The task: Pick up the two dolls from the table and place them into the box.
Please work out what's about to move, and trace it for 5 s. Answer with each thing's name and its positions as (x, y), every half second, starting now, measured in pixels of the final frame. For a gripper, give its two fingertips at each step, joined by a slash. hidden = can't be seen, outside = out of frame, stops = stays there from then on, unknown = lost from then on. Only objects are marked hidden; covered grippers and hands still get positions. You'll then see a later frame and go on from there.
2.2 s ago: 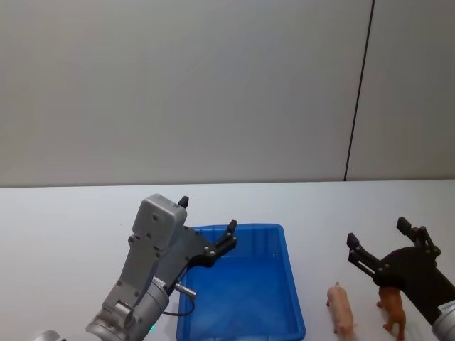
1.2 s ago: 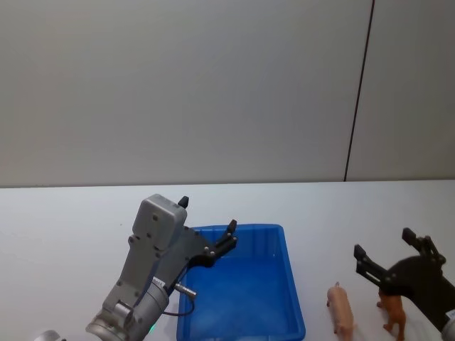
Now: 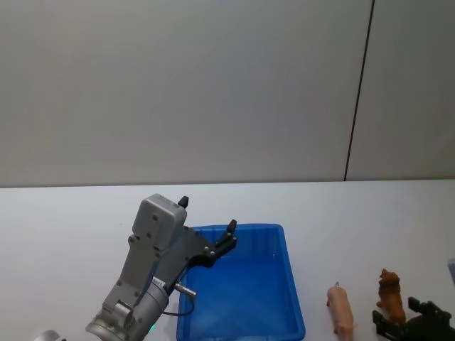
brown toy lion: (392, 303) (387, 291) (374, 266) (335, 234) (283, 247) (253, 289) (255, 286) stops
robot's right gripper: (375, 317)/(409, 304) (379, 313)/(395, 307) (374, 278)/(388, 273) (332, 243)/(344, 236) (270, 244)/(283, 236) (247, 249)/(275, 229) (287, 248)/(322, 227) (317, 275)/(354, 255) (326, 308)/(363, 288) (328, 325)/(362, 308) (338, 320)/(356, 312)

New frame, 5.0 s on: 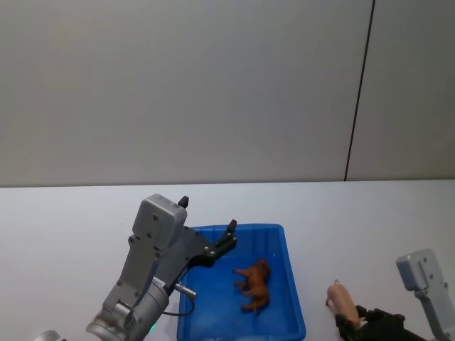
pink toy pig: (344, 307) (340, 272) (310, 233) (268, 272) (244, 323) stops
robot's left gripper: (185, 198)/(230, 220) (185, 198)/(230, 220) (185, 198)/(230, 220) (185, 198)/(230, 220) (185, 198)/(230, 220) (185, 198)/(230, 220) (176, 202)/(222, 224) (136, 233)/(184, 250) (107, 279)/(157, 292) (97, 300)/(146, 312) (99, 313)/(146, 325)
robot's right gripper: (338, 320)/(356, 312) (342, 291)/(357, 284) (312, 241)/(326, 233) (257, 247)/(276, 234) (246, 263)/(279, 235) (287, 268)/(320, 240) (316, 269)/(350, 243) (325, 269)/(359, 244) stops

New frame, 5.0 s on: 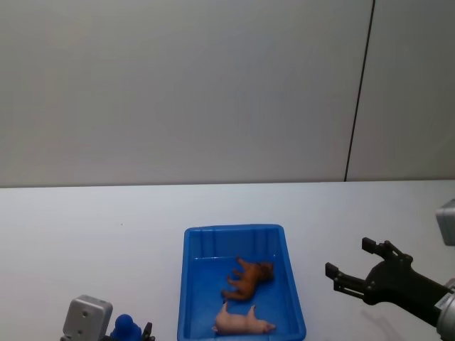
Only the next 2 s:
blue toy figure: (126, 332) (127, 325) (128, 314) (172, 273) (208, 240)
robot's left gripper: (99, 313)/(146, 325) (107, 322)/(139, 331) (119, 306)/(141, 313) (160, 252)/(177, 259) (206, 220)/(237, 237)

